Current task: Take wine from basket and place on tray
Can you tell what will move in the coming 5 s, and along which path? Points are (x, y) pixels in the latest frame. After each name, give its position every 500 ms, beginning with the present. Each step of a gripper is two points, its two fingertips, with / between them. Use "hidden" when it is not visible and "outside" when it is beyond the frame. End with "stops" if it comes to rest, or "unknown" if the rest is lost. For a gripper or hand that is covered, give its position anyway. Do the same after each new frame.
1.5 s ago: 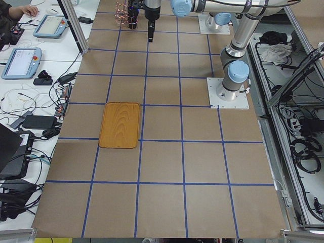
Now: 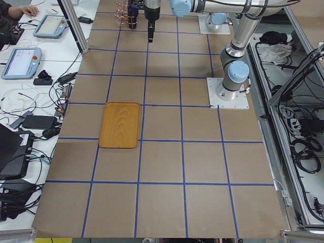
left gripper: (150, 42)/(151, 39) (150, 42)/(151, 40) (150, 42)/(151, 40) (150, 43)/(151, 40) (150, 43)/(151, 40) (150, 43)/(151, 40) (150, 43)/(151, 40) (149, 45)/(150, 43) (148, 50)/(148, 47) (146, 54)/(147, 51) (145, 57)/(145, 54)

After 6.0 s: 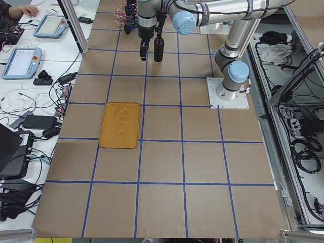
left gripper: (143, 60)/(144, 57) (144, 60)/(144, 57) (144, 57)/(145, 54) (146, 47)/(146, 44) (154, 35)/(154, 32) (157, 30)/(158, 27) (157, 33)/(157, 31) stops
right gripper: (159, 33)/(159, 31) (158, 28)/(159, 26) (157, 25)/(158, 22) outside outside outside outside outside outside outside outside

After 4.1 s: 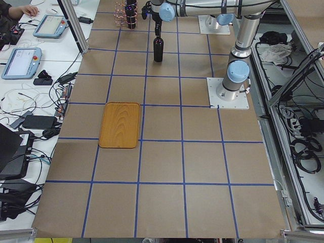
dark wine bottle: (158, 47) (157, 47) (155, 47) (141, 62) (126, 76) (117, 93) (114, 107) (114, 110) (114, 113) stops
left gripper: (158, 35)/(158, 33) (157, 35)/(157, 33) (155, 34)/(156, 32) (140, 49)/(141, 47) (124, 63)/(126, 61) (113, 81)/(116, 79) (110, 96)/(112, 94) (110, 101)/(112, 97) (110, 105)/(112, 100) (119, 87)/(120, 82) (134, 54)/(134, 50)

